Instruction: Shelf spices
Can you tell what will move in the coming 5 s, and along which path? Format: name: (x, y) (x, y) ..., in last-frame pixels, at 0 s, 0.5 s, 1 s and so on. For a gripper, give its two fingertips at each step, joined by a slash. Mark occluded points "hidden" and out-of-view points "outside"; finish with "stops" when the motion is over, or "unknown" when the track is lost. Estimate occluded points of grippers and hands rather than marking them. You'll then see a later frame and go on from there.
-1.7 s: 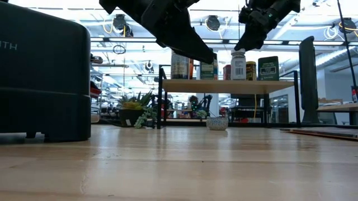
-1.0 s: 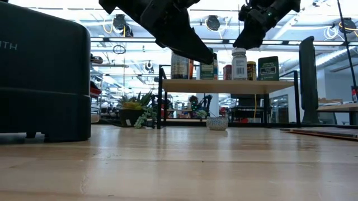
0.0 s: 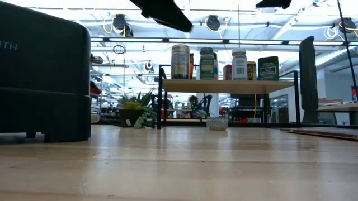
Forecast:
robot's left gripper: (193, 32)/(193, 30) (154, 10)/(154, 8) outside (108, 1)/outside (97, 4)/outside (98, 3)/outside (105, 18)/(103, 9) (106, 15)/(104, 6) (108, 16)/(105, 6) (108, 15)/(104, 5) (109, 21)/(105, 11)
robot's right gripper: outside/(255, 7) outside outside outside outside outside/(284, 2) outside/(280, 8) (283, 11)/(275, 25) (290, 4)/(280, 19) (290, 4)/(280, 19) (287, 14)/(276, 27)

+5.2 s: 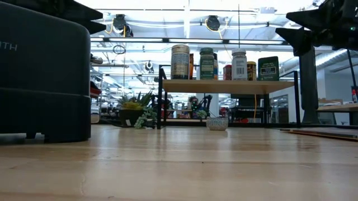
robot's left gripper: (108, 26)/(105, 16) (104, 21)/(100, 11) (103, 25)/(100, 17) (90, 15)/(88, 7) (92, 29)/(91, 22) (92, 33)/(90, 26) (90, 46)/(90, 39) stops
robot's right gripper: (285, 17)/(275, 30) (285, 19)/(275, 32) (283, 22)/(274, 36) outside/(284, 8) (290, 11)/(281, 21) (287, 21)/(279, 30) (277, 45)/(272, 49) (281, 47)/(273, 54) (278, 47)/(272, 55) stops

